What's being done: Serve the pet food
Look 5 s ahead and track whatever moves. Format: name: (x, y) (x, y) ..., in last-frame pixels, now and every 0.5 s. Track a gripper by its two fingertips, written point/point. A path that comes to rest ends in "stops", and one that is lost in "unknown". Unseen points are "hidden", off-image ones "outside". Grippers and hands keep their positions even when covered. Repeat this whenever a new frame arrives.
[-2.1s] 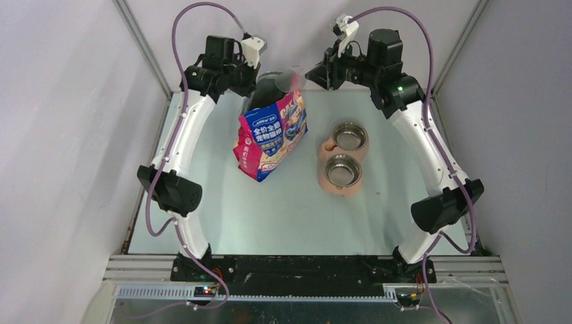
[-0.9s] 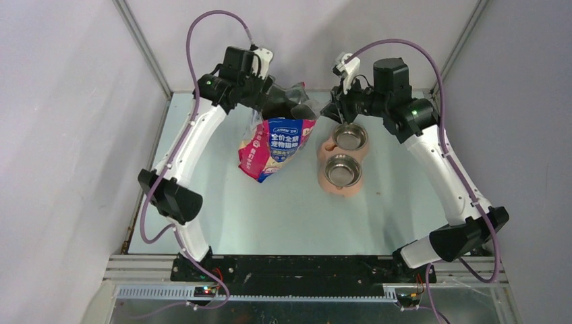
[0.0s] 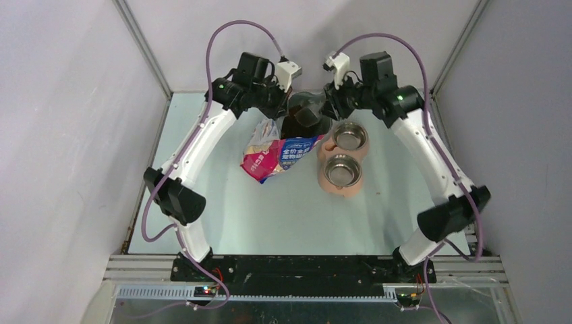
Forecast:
pink and blue pet food bag: (286, 140) (284, 142) (282, 144) (282, 142) (285, 140) (285, 138) (279, 132) (279, 132) (278, 132) (274, 129) (273, 129)
clear plastic scoop: (312, 114) (301, 117) (292, 127) (293, 126) (295, 122) (297, 119) (296, 113) (297, 107) (307, 100) (327, 95) (336, 97)
robot's left gripper: (289, 113)/(289, 113) (287, 110)/(287, 110) (284, 108)/(284, 108) (283, 106)/(283, 106) (278, 104)/(278, 104) (274, 103)/(274, 103) (268, 99)/(268, 99) (265, 98)/(265, 98) (256, 94)/(256, 94) stops
robot's right gripper: (320, 112)/(323, 108) (307, 120)/(311, 117) (298, 138)/(301, 135) (295, 140)/(298, 138) (302, 127)/(304, 127) (316, 107)/(317, 110) (324, 103)/(325, 107) (323, 97)/(323, 101) (333, 91)/(333, 95) (353, 88)/(352, 92) (364, 91)/(363, 95)

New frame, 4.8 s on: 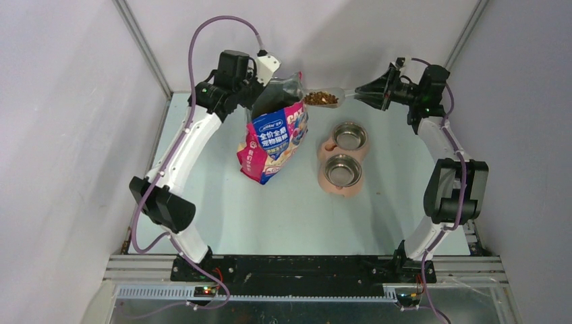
clear plastic scoop: (329, 97) (347, 98) (370, 109) (368, 118) (366, 126) (365, 130) (365, 131) (365, 126) (364, 109) (365, 95) (321, 52)
robot's left gripper: (253, 94)/(253, 94) (254, 91)/(254, 91) (255, 90)/(255, 90) (253, 90)/(253, 90) (249, 87)/(249, 87) (249, 88)/(249, 88) (249, 88)/(249, 88) (243, 90)/(260, 99) (234, 94)/(252, 99) (247, 110)/(258, 113) (253, 106)/(253, 106)
robot's right gripper: (356, 90)/(355, 95) (376, 94)/(375, 98) (395, 108)/(394, 112) (397, 119)/(397, 123) (392, 124)/(393, 128) (387, 121)/(389, 124) (376, 122)/(380, 123) (373, 116)/(377, 115) (371, 102)/(376, 101) (379, 89)/(383, 91) (340, 43)/(344, 43)

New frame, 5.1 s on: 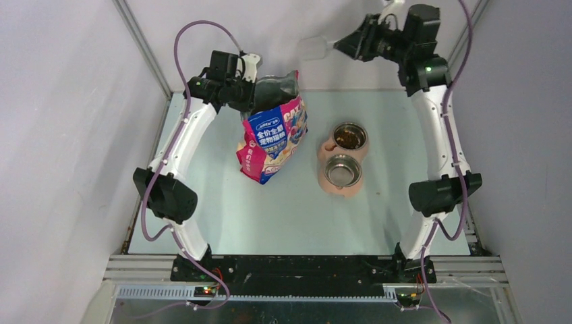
pink and blue pet food bag: (272, 128) (273, 129) (278, 130) (282, 134) (283, 137) (285, 140) (283, 141) (284, 141) (285, 138) (287, 138) (290, 140)
clear plastic scoop: (316, 47) (300, 78) (301, 99) (304, 104) (297, 111) (295, 121) (293, 125) (291, 128) (289, 128) (286, 126) (287, 122)
robot's left gripper: (253, 106)/(253, 106) (256, 107)/(256, 107) (269, 111)/(269, 111) (281, 119)/(281, 119) (283, 121)/(283, 121) (286, 122)/(286, 122) (283, 121)/(283, 121) (279, 121)/(279, 121) stops
robot's right gripper: (335, 45)/(339, 45) (312, 79)/(316, 78) (312, 100)/(316, 98) (311, 107)/(315, 105) (304, 110)/(307, 107) (303, 125)/(306, 121) (294, 139)/(297, 136) (292, 138)/(295, 136) (296, 125)/(298, 125) (298, 120)/(300, 121) (304, 113)/(306, 114)

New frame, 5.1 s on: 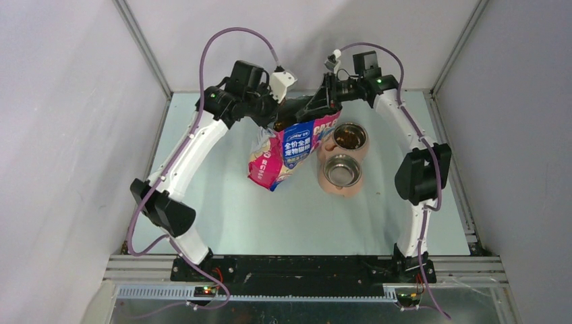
pink and blue pet food bag: (290, 141) (289, 139) (286, 138) (284, 136) (282, 135) stops
clear plastic scoop: (287, 122) (294, 113) (298, 106) (302, 100) (315, 97) (330, 94) (348, 100) (367, 113) (377, 124) (380, 132) (378, 130)
robot's left gripper: (276, 118)/(276, 118) (273, 119)/(273, 119) (267, 117)/(267, 117) (264, 116)/(264, 116) (262, 114)/(262, 114) stops
robot's right gripper: (305, 111)/(307, 112) (313, 100)/(316, 102) (328, 91)/(329, 94) (329, 90)/(329, 94) (336, 88)/(336, 92) (357, 84)/(356, 88) (378, 92)/(377, 95) (395, 109)/(395, 113) (402, 124)/(402, 128) (403, 128)/(404, 132) (397, 124)/(400, 127)

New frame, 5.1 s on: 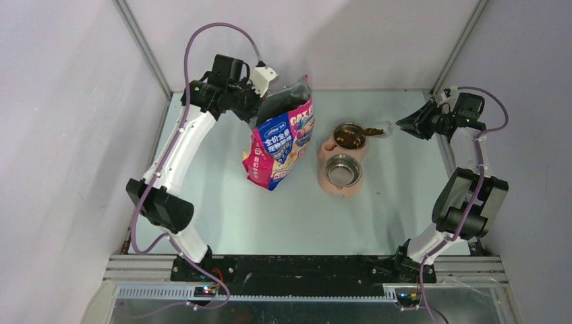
pink and blue pet food bag: (280, 133) (280, 133) (280, 133) (280, 133) (280, 133) (280, 133) (280, 134) (282, 136) (285, 140) (287, 143) (288, 144)
clear plastic scoop: (377, 130) (373, 126) (369, 123) (371, 116) (358, 102) (315, 57) (294, 85) (296, 110) (299, 115) (300, 119) (295, 125)
robot's left gripper: (257, 113)/(257, 113) (258, 113)/(258, 113) (258, 113)/(258, 113) (259, 112)/(260, 113) (258, 91)/(269, 96) (263, 102)/(263, 102) (264, 102)/(264, 102) (273, 104)/(273, 104) (286, 108)/(286, 108) (292, 107)/(292, 107) (291, 107)/(291, 107)
robot's right gripper: (397, 123)/(399, 127) (388, 119)/(392, 121) (375, 117)/(380, 118) (384, 111)/(388, 111) (374, 102)/(378, 101) (339, 55)/(344, 52) (306, 82)/(310, 78) (308, 108)/(311, 104) (313, 117)/(316, 113) (308, 118)/(312, 115) (302, 132)/(306, 129)

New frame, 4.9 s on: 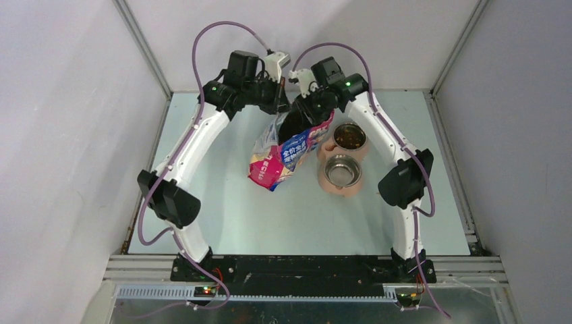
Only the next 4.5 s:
pink and blue pet food bag: (289, 144) (286, 142) (285, 141) (286, 139) (287, 137) (288, 137) (288, 137) (283, 135) stops
clear plastic scoop: (295, 124) (293, 127) (291, 128) (288, 125) (285, 118) (286, 116) (285, 115) (286, 109) (291, 106) (302, 100)
robot's left gripper: (292, 109)/(292, 109) (286, 104)/(286, 104) (285, 103)/(285, 103) (280, 101)/(280, 101) (276, 100)/(276, 100) (275, 100)/(275, 100) (274, 100)/(274, 100) (272, 101)/(272, 101) (269, 102)/(269, 102) (262, 104)/(262, 104)
robot's right gripper: (305, 127)/(308, 124) (297, 139)/(300, 137) (293, 138)/(295, 136) (294, 125)/(296, 126) (295, 111)/(297, 113) (297, 109)/(298, 112) (296, 107)/(298, 109) (305, 95)/(307, 98) (315, 92)/(316, 95) (327, 89)/(327, 93)

